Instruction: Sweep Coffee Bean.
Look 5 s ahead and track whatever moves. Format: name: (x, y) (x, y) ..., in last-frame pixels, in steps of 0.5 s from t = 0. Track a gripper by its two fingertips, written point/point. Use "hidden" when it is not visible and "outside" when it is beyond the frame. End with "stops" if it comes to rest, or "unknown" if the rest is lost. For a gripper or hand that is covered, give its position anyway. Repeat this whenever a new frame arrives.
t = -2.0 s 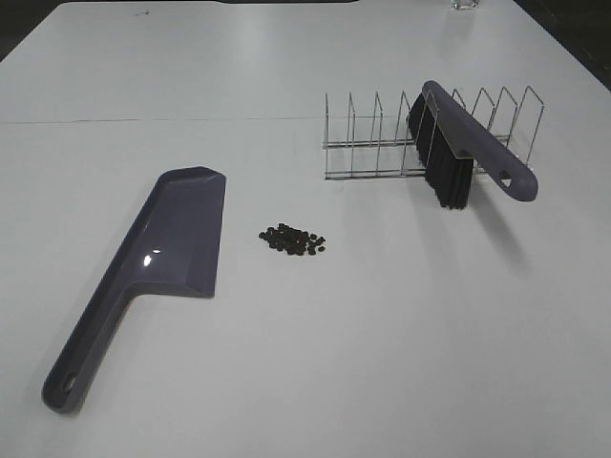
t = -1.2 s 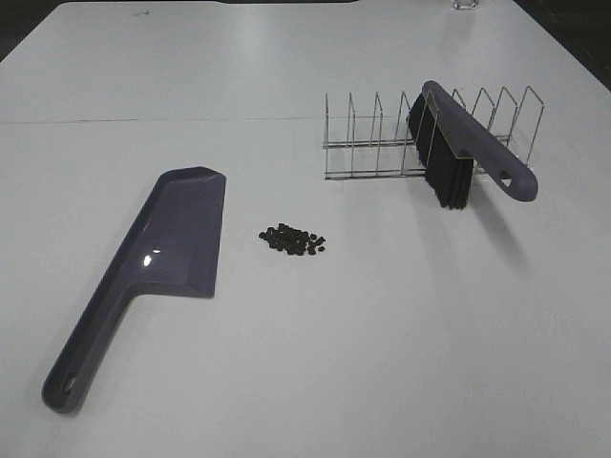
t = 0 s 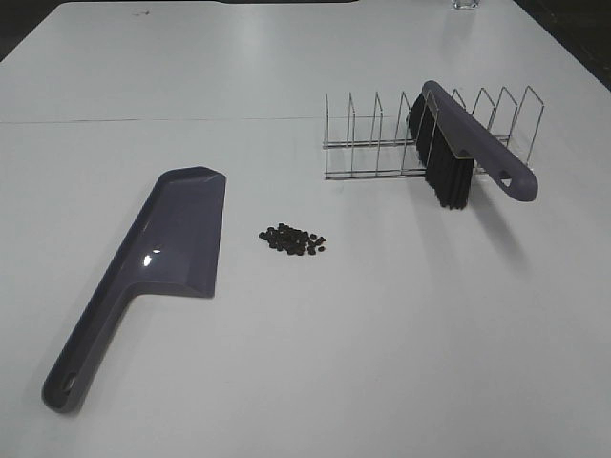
left gripper: outside outside outside outside outside outside (5, 317)/(30, 318) (27, 308)/(108, 309) (55, 311)/(124, 313) (71, 318)/(122, 321) (76, 322)/(111, 325)

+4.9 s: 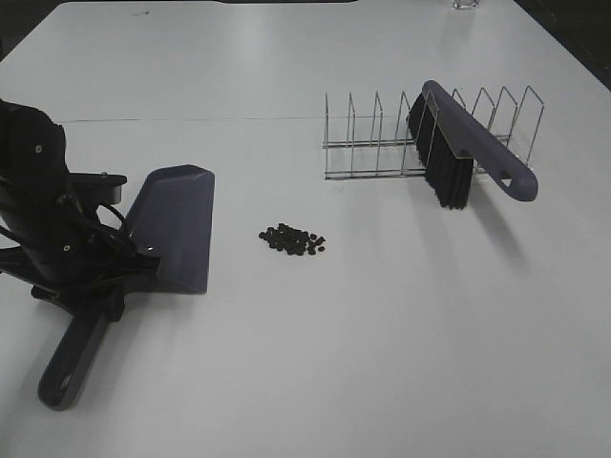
purple-grey dustpan: (141, 266) (131, 283) (143, 277) (153, 281) (154, 286) stops
left gripper: (81, 318)/(116, 321) (62, 334)/(97, 339) (74, 330)/(111, 336) (87, 334)/(124, 340) stops
right gripper: outside outside outside outside outside (536, 117)/(609, 126) (465, 87)/(549, 96) (430, 129)/(501, 135) (433, 146)/(488, 151) (443, 148)/(482, 150) (446, 146)/(478, 146)

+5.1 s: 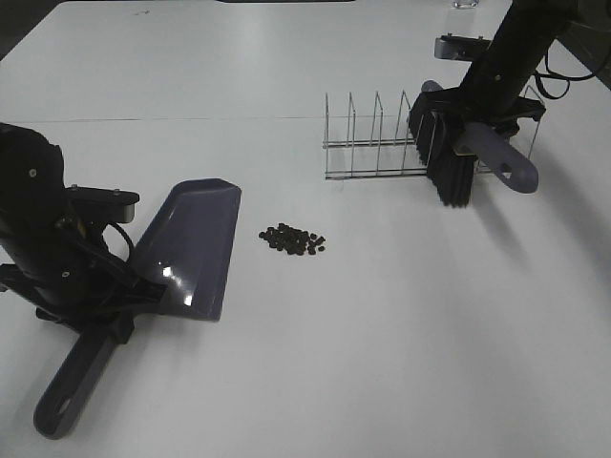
purple-grey hand brush with black bristles: (464, 143) (463, 145) (462, 144) (463, 145) (463, 144) (461, 132) (458, 116) (452, 147) (439, 204) (353, 234) (276, 264)
left gripper: (87, 338)/(124, 343) (86, 338)/(123, 344) (86, 338)/(123, 344) (86, 338)/(123, 344) (86, 338)/(123, 344) (87, 336)/(124, 343) (88, 334)/(124, 340) (91, 327)/(127, 335) stops
right gripper: (446, 146)/(477, 146) (445, 146)/(478, 147) (439, 146)/(485, 148) (443, 146)/(480, 147) (445, 145)/(477, 145) (438, 138)/(473, 136) (428, 129)/(467, 124) (424, 165)/(462, 157) (413, 221)/(447, 211) (327, 251)/(360, 241) (246, 268)/(281, 264)

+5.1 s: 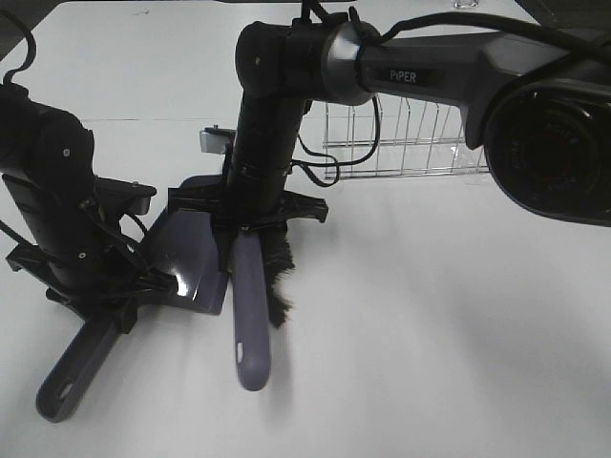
purple-grey hand brush with black bristles: (256, 272) (210, 244) (223, 168) (245, 119) (360, 154) (504, 205) (575, 219) (555, 200) (533, 178) (522, 164) (516, 157)
right gripper: (224, 271)/(261, 269) (193, 238)/(228, 246) (202, 175)/(242, 178) (223, 126)/(264, 124) (331, 163)/(376, 158) (477, 221)/(523, 215) (560, 241)/(605, 236) (539, 219)/(580, 215) (517, 196)/(555, 191) (504, 177)/(540, 173) (497, 169)/(532, 166)

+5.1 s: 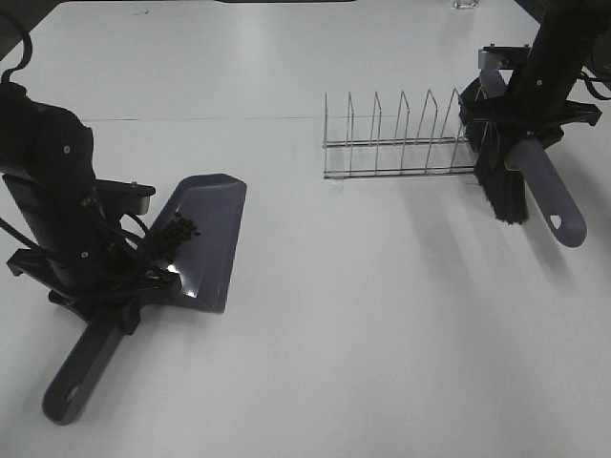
purple-grey dustpan: (160, 278) (160, 278) (160, 278) (160, 278) (160, 278) (160, 278) (164, 274) (188, 249) (200, 238) stops
purple-grey hand brush with black bristles: (516, 157) (518, 144) (522, 132) (516, 150) stops
pile of dark coffee beans: (171, 239) (171, 239) (171, 239) (171, 239) (171, 239) (171, 239) (173, 237) (193, 218) (202, 209) stops
left gripper: (93, 326)/(129, 335) (94, 326)/(130, 335) (94, 326)/(130, 335) (94, 326)/(130, 335) (94, 326)/(130, 335) (94, 326)/(130, 335) (98, 323)/(134, 331) (127, 295)/(160, 301) (131, 282)/(173, 288) (115, 281)/(175, 288) (44, 200)/(111, 204)
right gripper: (496, 169)/(532, 166) (477, 145)/(529, 148) (474, 134)/(541, 137) (467, 157)/(529, 159) (465, 153)/(534, 155) (482, 119)/(552, 119) (498, 91)/(570, 90) (510, 102)/(589, 108) (523, 99)/(603, 108) (536, 83)/(609, 92) (561, 72)/(609, 81)

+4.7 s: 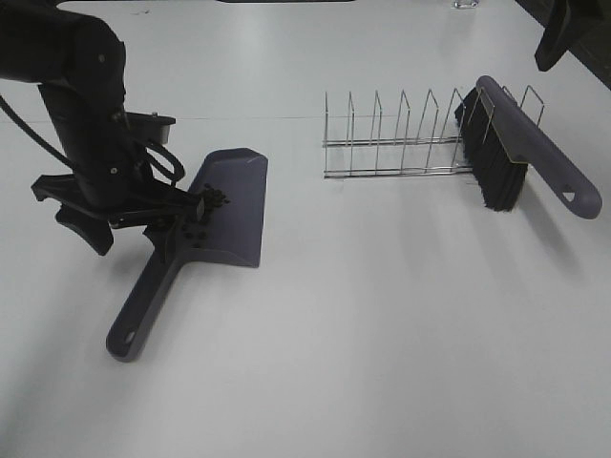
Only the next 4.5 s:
left gripper: (102, 255)/(166, 262) (15, 173)/(83, 175) outside outside outside outside outside outside outside outside
right gripper: (542, 71)/(609, 79) (571, 73)/(609, 82) outside outside outside outside outside outside outside outside

